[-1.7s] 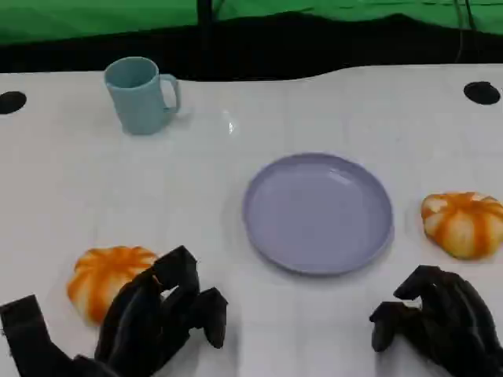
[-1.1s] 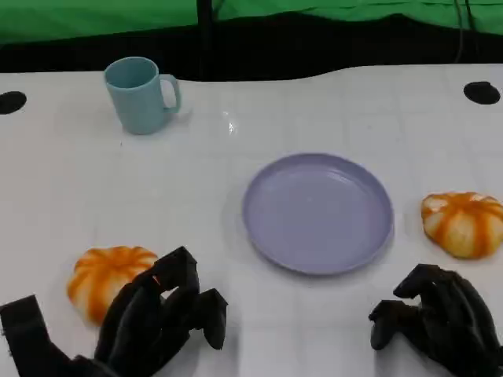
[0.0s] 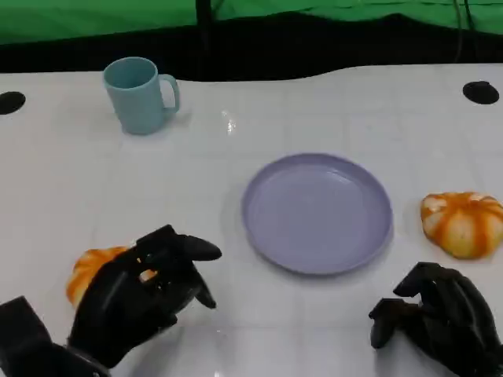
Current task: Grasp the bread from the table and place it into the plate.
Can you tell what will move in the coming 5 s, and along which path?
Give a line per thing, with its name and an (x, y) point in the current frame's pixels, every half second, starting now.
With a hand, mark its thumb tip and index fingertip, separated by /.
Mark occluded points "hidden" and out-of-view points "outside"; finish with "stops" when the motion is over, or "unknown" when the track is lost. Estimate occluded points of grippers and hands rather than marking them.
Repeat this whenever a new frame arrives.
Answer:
orange-striped bread bun: (115, 285) (115, 285) (115, 285) (114, 284) (113, 283) (111, 279) (107, 272) stops
left robot hand: (213, 306)/(219, 254) (202, 306)/(213, 232) (187, 308)/(201, 225) (165, 313)/(179, 242) (144, 318)/(158, 258) (134, 313)/(145, 262) (132, 302)/(138, 257) (145, 293)/(143, 254) (142, 288)/(152, 245) (138, 283)/(162, 237) (136, 276)/(169, 227)

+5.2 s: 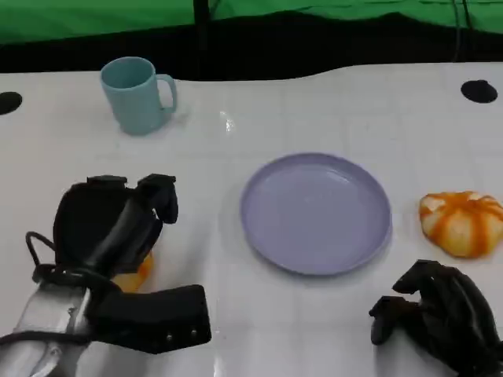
orange-striped bread bun: (109, 269) (111, 269) (111, 267) (112, 267) (115, 260) (119, 251) (137, 236) (149, 223) (182, 189) (237, 174) (291, 173)
left robot hand: (136, 272)/(171, 221) (140, 286)/(151, 220) (114, 297)/(134, 240) (110, 299)/(128, 248) (110, 293)/(130, 241) (112, 283)/(130, 233) (130, 272)/(143, 221) (137, 259)/(151, 214) (171, 232)/(184, 180) (224, 217)/(240, 168) (273, 210)/(294, 165)

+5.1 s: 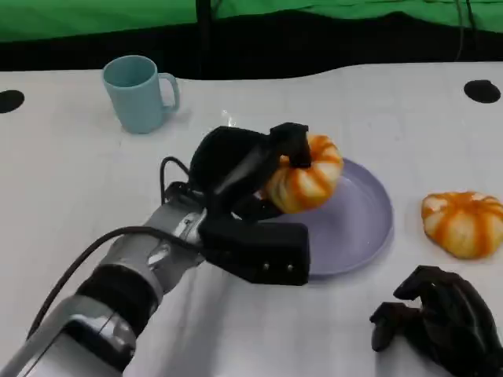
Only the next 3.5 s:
orange-striped bread bun: (301, 173) (323, 181) (331, 214) (335, 227) stops
left robot hand: (283, 209)/(304, 165) (301, 208)/(331, 167) (300, 212)/(338, 157) (289, 206)/(339, 145) (271, 204)/(329, 141) (253, 236)/(285, 181) (235, 268)/(242, 221) (224, 287)/(215, 245)

